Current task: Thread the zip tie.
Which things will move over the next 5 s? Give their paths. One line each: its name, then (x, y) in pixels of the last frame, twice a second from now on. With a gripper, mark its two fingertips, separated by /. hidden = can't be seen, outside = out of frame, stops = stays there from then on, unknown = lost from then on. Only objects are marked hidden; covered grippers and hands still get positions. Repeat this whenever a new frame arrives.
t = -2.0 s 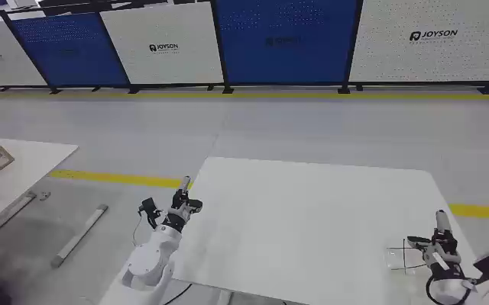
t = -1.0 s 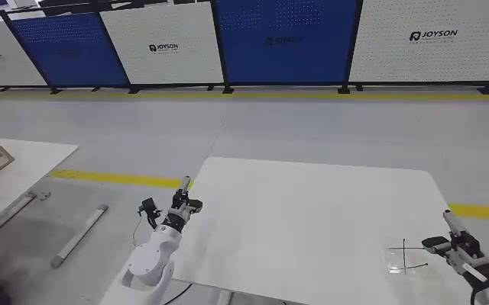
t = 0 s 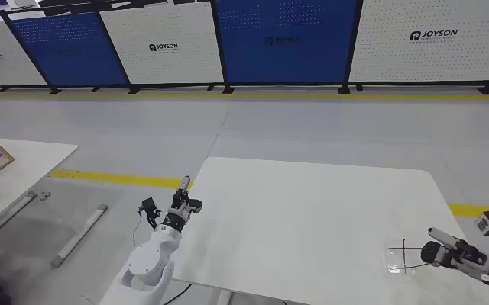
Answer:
robot's right gripper: (431, 230)/(421, 250) (443, 246)/(436, 260) (450, 252)/(449, 272) (439, 255)/(442, 273) (419, 250)/(438, 272) (417, 252)/(439, 272) (414, 248)/(443, 270) (413, 254)/(441, 273) (420, 259)/(434, 269) (420, 260)/(429, 267) (424, 262)/(424, 263)

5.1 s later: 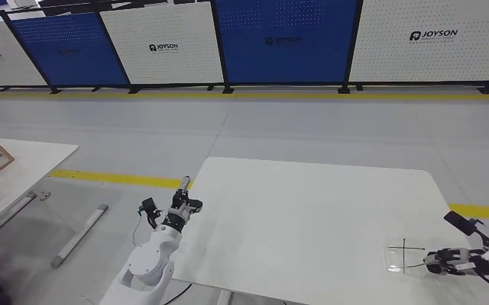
black zip tie: (408, 267) (414, 263) (420, 255) (408, 246) (384, 251) (376, 247) (353, 245) (335, 239) (325, 234) (321, 236) (319, 225)
robot's right gripper: (424, 262)/(424, 262) (431, 260)/(432, 260) (442, 259)/(442, 259) (429, 235)/(429, 235) (402, 249)/(403, 249) (393, 243)/(393, 243) (374, 245)/(374, 245) (351, 234)/(351, 234) (346, 233)/(347, 233) (335, 233)/(336, 233) (333, 224)/(334, 224)

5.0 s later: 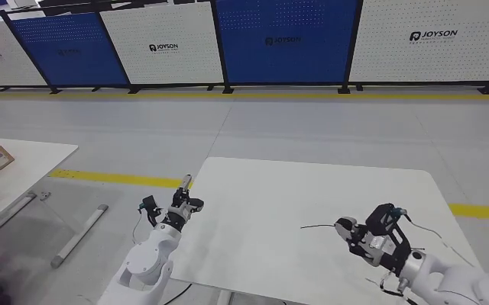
black zip tie: (319, 225) (313, 229) (307, 223) (303, 220) (297, 222) (293, 223) (293, 223) (293, 223) (292, 223) (293, 227) (294, 227)
robot's left gripper: (198, 200)/(189, 174) (226, 230)/(224, 196) (242, 236)/(237, 199) (273, 243)/(263, 199) (279, 245)/(267, 200) (279, 244)/(269, 199) (289, 239)/(275, 194) (291, 237)/(280, 199) (289, 221)/(289, 221) (290, 230)/(285, 211) (292, 235)/(286, 211)
robot's right gripper: (333, 224)/(334, 224) (327, 227)/(327, 226) (318, 222)/(319, 221) (310, 219)/(311, 219) (301, 224)/(301, 223) stops

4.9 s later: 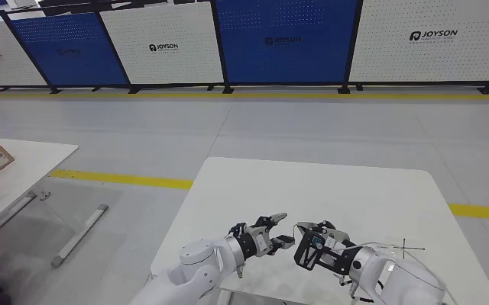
black zip tie: (294, 228) (291, 224) (292, 223) (290, 222) (289, 220) (281, 220) (277, 217) (282, 221) (285, 222) (288, 218) (289, 220)
robot's left gripper: (292, 240)/(284, 210) (293, 247)/(285, 211) (294, 231)/(289, 214) (293, 223)/(292, 221) (290, 219)/(289, 218) (280, 215)/(280, 214) (275, 211)/(275, 211) (282, 216)/(282, 216) (284, 216)/(284, 216) stops
robot's right gripper: (298, 224)/(298, 224) (298, 224)/(298, 224) (298, 224)/(298, 224) (298, 224)/(298, 224) (295, 237)/(309, 210) (317, 253)/(349, 213) (308, 256)/(336, 220) (313, 243)/(320, 233) (311, 242)/(328, 228) (304, 236)/(316, 229) (304, 235)/(315, 231)

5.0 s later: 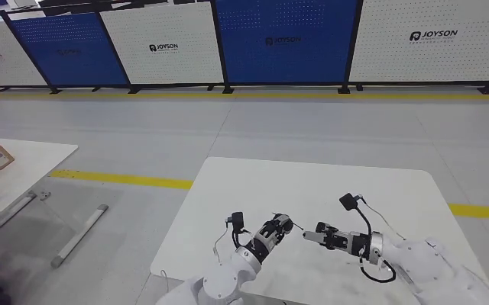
black zip tie: (289, 220) (291, 225) (291, 225) (293, 227) (294, 227) (297, 223) (297, 235) stops
robot's left gripper: (288, 214)/(288, 214) (292, 220)/(292, 219) (291, 219)/(291, 219) (294, 222)/(294, 222) (295, 222)/(295, 222) (290, 235)/(290, 208) (283, 238)/(286, 213) (288, 243)/(290, 219) (292, 241)/(291, 218) (294, 235)/(295, 222) (298, 235)/(298, 234)
robot's right gripper: (304, 235)/(315, 231) (303, 236)/(313, 233) (300, 236)/(311, 233) (299, 234)/(304, 233) (302, 235)/(302, 235) (305, 232)/(305, 232) (307, 244)/(307, 244) stops

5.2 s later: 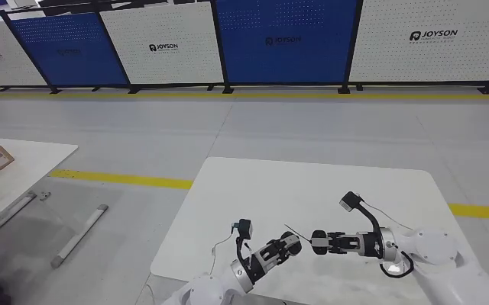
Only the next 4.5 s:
black zip tie: (298, 234) (298, 234) (298, 234) (297, 233) (294, 230) (285, 217) (277, 205) (281, 210) (285, 214) (285, 215)
robot's left gripper: (299, 236)/(299, 235) (299, 243)/(301, 230) (301, 234)/(301, 232) (300, 232)/(300, 232) (293, 225)/(293, 224) (288, 218)/(288, 217) (278, 204)/(278, 204) (284, 210)/(284, 210) stops
robot's right gripper: (309, 242)/(309, 242) (309, 242)/(309, 242) (309, 242)/(309, 242) (309, 239)/(309, 239) (338, 226)/(334, 231) (338, 227)/(334, 231) (338, 227)/(334, 231) (338, 227)/(334, 231) (331, 236)/(329, 239) (320, 234)/(321, 239)

